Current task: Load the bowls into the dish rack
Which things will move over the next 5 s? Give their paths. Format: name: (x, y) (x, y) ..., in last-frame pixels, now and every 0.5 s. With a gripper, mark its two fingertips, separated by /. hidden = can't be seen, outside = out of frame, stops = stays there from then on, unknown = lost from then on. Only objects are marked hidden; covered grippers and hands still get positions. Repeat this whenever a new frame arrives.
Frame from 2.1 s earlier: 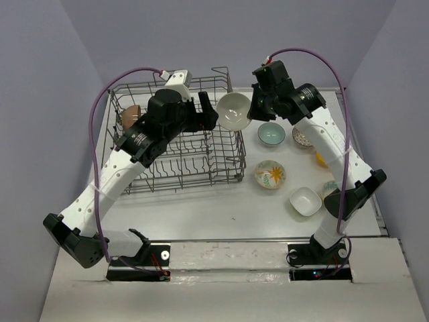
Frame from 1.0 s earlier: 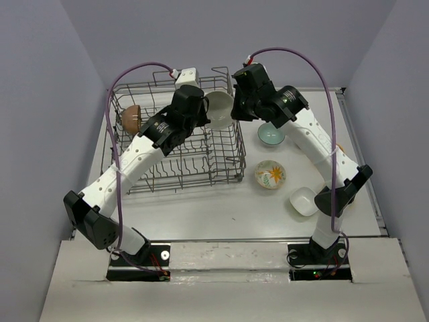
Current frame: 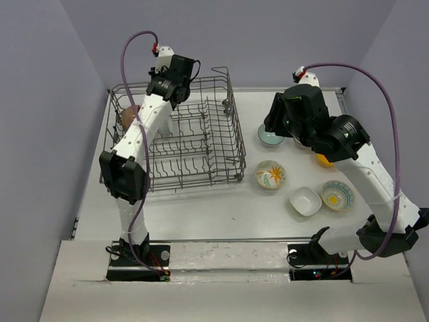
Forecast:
cream bowl: (170, 96) (162, 92) (166, 93) (171, 93) (173, 90) (172, 79) (170, 69) (181, 104) (188, 111) (187, 112) (183, 107)
robot's left gripper: (153, 92)/(153, 92) (153, 92)/(153, 92) (169, 98)/(169, 98) (172, 88)/(172, 88) (169, 90)/(169, 90) (166, 91)/(166, 91) (163, 65)/(163, 65) (164, 96)/(164, 96) (172, 105)/(172, 105) (171, 111)/(171, 111) (171, 109)/(171, 109)
robot's right gripper: (266, 119)/(277, 121) (276, 135)/(287, 136) (278, 144)/(289, 145) (280, 151)/(290, 151) (276, 153)/(286, 153) (269, 154)/(278, 154) (271, 146)/(280, 146) (270, 146)/(280, 146) (265, 146)/(274, 146) (254, 145)/(263, 144) (252, 144)/(262, 143)

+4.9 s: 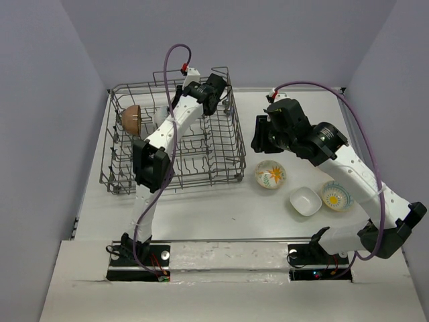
cream bowl: (184, 108) (179, 105) (175, 106) (174, 106) (174, 106) (174, 106) (173, 107) (175, 107) (177, 108) (184, 110) (186, 111)
robot's left gripper: (171, 110)/(171, 110) (169, 105)/(169, 105) (168, 106)/(168, 106) (165, 105)/(165, 105) (166, 104)/(166, 104) (165, 105)/(165, 105) (166, 105)/(166, 105) (171, 104)/(171, 104) (173, 104)/(173, 104) (182, 104)/(182, 104) (184, 106)/(184, 106)
robot's right gripper: (252, 144)/(262, 143) (252, 144)/(261, 144) (252, 144)/(261, 143) (251, 146)/(260, 145) (248, 145)/(257, 145) (237, 148)/(246, 147) stops

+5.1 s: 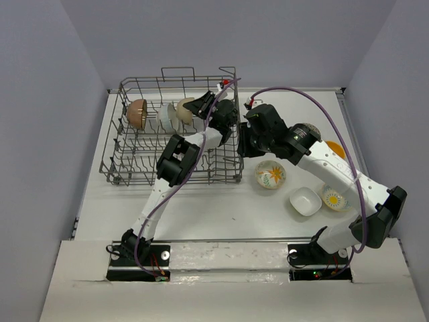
cream bowl: (186, 111) (186, 113) (187, 115) (187, 117) (187, 117) (187, 117) (187, 119) (187, 121) (188, 122) (189, 124) (190, 125)
wire dish rack: (176, 130) (176, 131) (176, 131) (176, 131) (176, 131) (176, 131) (176, 134) (176, 135) (176, 137) (177, 139) (179, 140)
brown bowl: (137, 114) (137, 115) (137, 115) (137, 116) (137, 116) (137, 116) (137, 118) (137, 120) (137, 121) (138, 123) (139, 124)
pale blue-white round bowl: (167, 117) (167, 118) (167, 118) (168, 119) (168, 119) (168, 119) (168, 121) (168, 122) (168, 124) (169, 126) (170, 126)
robot's left gripper: (184, 105)/(185, 106) (184, 102)/(190, 109) (183, 102)/(189, 112) (183, 102)/(189, 112) (184, 102)/(189, 113) (184, 102)/(189, 113) (184, 104)/(189, 115) (184, 106)/(189, 117) (184, 107)/(189, 117) (185, 108)/(191, 119) (187, 108)/(193, 119)
robot's right gripper: (239, 151)/(244, 150) (239, 151)/(244, 150) (240, 148)/(246, 147) (240, 149)/(247, 149) (241, 149)/(247, 148) (239, 146)/(249, 145) (236, 128)/(255, 127) (236, 122)/(257, 121) (227, 114)/(251, 114) (208, 111)/(230, 110) (203, 106)/(225, 105)

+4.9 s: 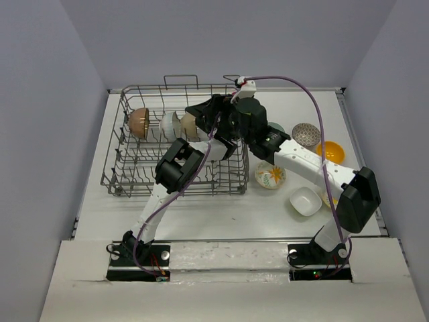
pale blue-white round bowl: (170, 126) (172, 127) (173, 128) (173, 130) (172, 131) (172, 132) (173, 132) (173, 132) (174, 132) (176, 131) (177, 130)
robot's left gripper: (187, 108)/(192, 119) (190, 109)/(195, 120) (191, 108)/(196, 120) (191, 109)/(196, 120) (191, 108)/(196, 120) (190, 106)/(194, 119) (192, 107)/(196, 120) (192, 109)/(196, 121) (193, 111)/(198, 122) (197, 109)/(201, 120) (197, 110)/(202, 121)
robot's right gripper: (203, 108)/(225, 107) (200, 104)/(222, 102) (196, 106)/(219, 103) (190, 107)/(214, 103) (189, 107)/(213, 103) (186, 109)/(210, 104) (186, 115)/(209, 109) (186, 116)/(209, 110) (188, 122)/(211, 117) (191, 128)/(213, 123) (192, 128)/(215, 123)

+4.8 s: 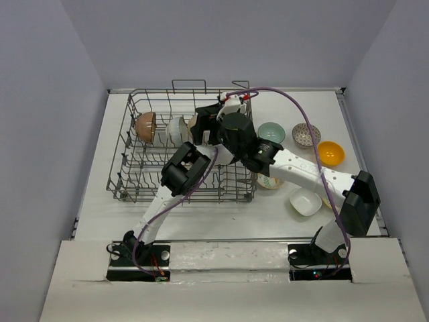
cream bowl: (196, 127) (197, 127) (198, 128) (198, 129) (202, 128) (207, 128) (208, 127) hidden hidden (208, 127) (208, 127)
wire dish rack: (185, 144) (186, 144) (186, 144) (187, 144) (190, 144) (195, 143) (198, 142) stops
brown bowl: (145, 127) (147, 127) (147, 127) (148, 127) (150, 127) (154, 126) (156, 125) (156, 125) hidden hidden (156, 125)
pale blue-white round bowl: (177, 130) (178, 130) (178, 130) (179, 131) (181, 130) (184, 130) (186, 129) (186, 129) (186, 129) (186, 129) hidden
bowl with orange flower and green leaves: (270, 174) (270, 174) (270, 174) (270, 174) (272, 174) (275, 174) (278, 173) stops
robot's left gripper: (197, 110)/(202, 121) (198, 109)/(202, 121) (199, 110)/(203, 121) (199, 115)/(205, 124) (199, 116)/(207, 124) (201, 116)/(209, 123) (209, 118)/(226, 123) (204, 115)/(225, 118) (173, 111)/(199, 108) (169, 128)/(195, 125) (172, 133)/(197, 131)
robot's right gripper: (192, 128)/(214, 123) (195, 127)/(217, 122) (195, 126)/(216, 120) (191, 127)/(212, 120) (189, 127)/(210, 120) (187, 124)/(208, 118) (184, 110)/(206, 103) (195, 105)/(218, 99) (264, 107)/(291, 111) (308, 126)/(332, 138) (300, 148)/(319, 160)

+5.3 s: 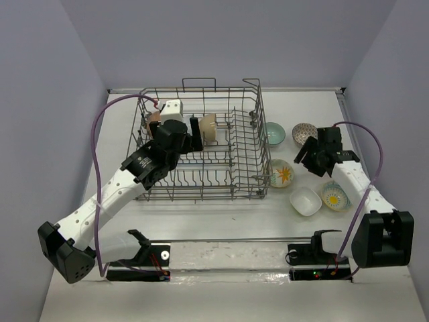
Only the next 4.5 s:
bowl with orange flower and green leaves: (279, 173) (279, 173) (279, 172) (279, 170) (280, 168) (293, 157) (302, 125) (289, 112) (264, 116) (239, 121)
robot's left gripper: (173, 137)/(198, 135) (176, 138)/(200, 136) (178, 139)/(202, 137) (181, 141)/(205, 139) (183, 141)/(207, 140) (186, 142)/(209, 140) (203, 123)/(225, 123) (214, 123)/(236, 124) (214, 121)/(235, 120) (207, 122)/(217, 120)
robot's right gripper: (296, 161)/(309, 169) (291, 167)/(302, 173) (287, 172)/(296, 177) (287, 172)/(292, 174) (290, 171)/(290, 171) (309, 159)/(309, 160) (322, 127)/(323, 127) (286, 114)/(286, 114) (257, 119)/(257, 119) (244, 120)/(245, 120)

